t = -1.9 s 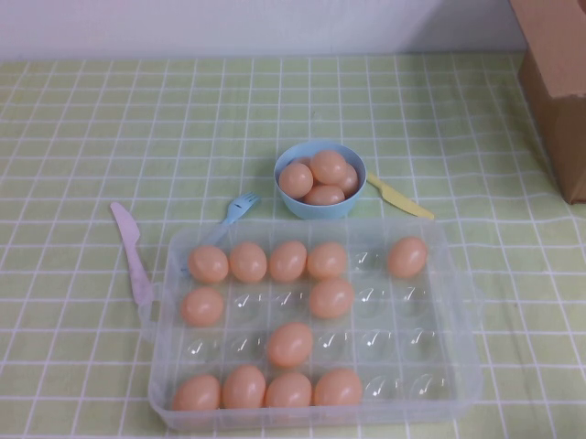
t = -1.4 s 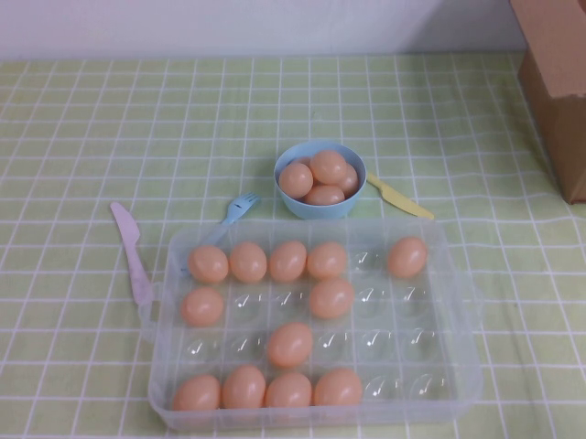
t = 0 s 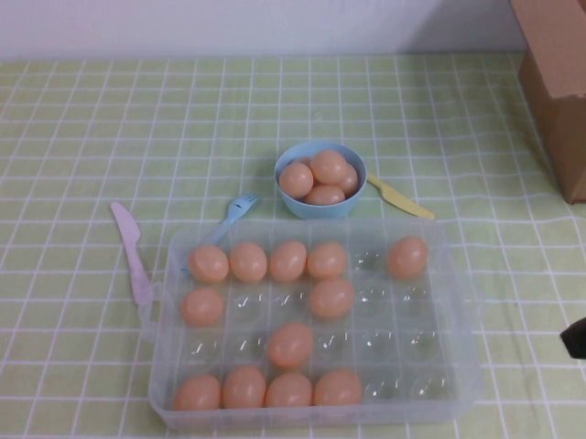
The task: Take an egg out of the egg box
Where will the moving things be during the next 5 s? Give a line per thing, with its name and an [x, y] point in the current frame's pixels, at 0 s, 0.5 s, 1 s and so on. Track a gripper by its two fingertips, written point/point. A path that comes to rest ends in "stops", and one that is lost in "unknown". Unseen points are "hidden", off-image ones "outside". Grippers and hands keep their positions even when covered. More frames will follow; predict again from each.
brown egg: [331, 298] [331, 298] [331, 298] [330, 298] [329, 226] [337, 161] [323, 107] [350, 123] [334, 152] [325, 169] [326, 173]
robot's right gripper: [582, 344]/[582, 344] [409, 306]/[413, 299] [354, 319]/[350, 275] [337, 320]/[334, 281] [314, 259]/[317, 226] [349, 160]/[366, 133] [323, 129]/[340, 103] [357, 140]/[367, 112] [342, 156]/[352, 129] [331, 195]/[343, 170] [328, 198]/[339, 173]

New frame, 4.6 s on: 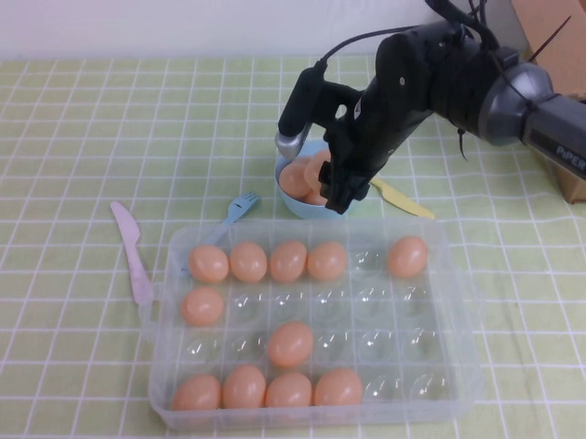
brown egg: [328, 166] [321, 156] [324, 152] [326, 147] stops
robot's right gripper: [329, 194]/[340, 168] [331, 192]/[343, 168] [336, 179]/[349, 155] [331, 179]/[344, 156] [328, 183]/[345, 152] [331, 152]/[352, 119] [381, 149]/[382, 148] [482, 188]/[482, 187] outside outside outside

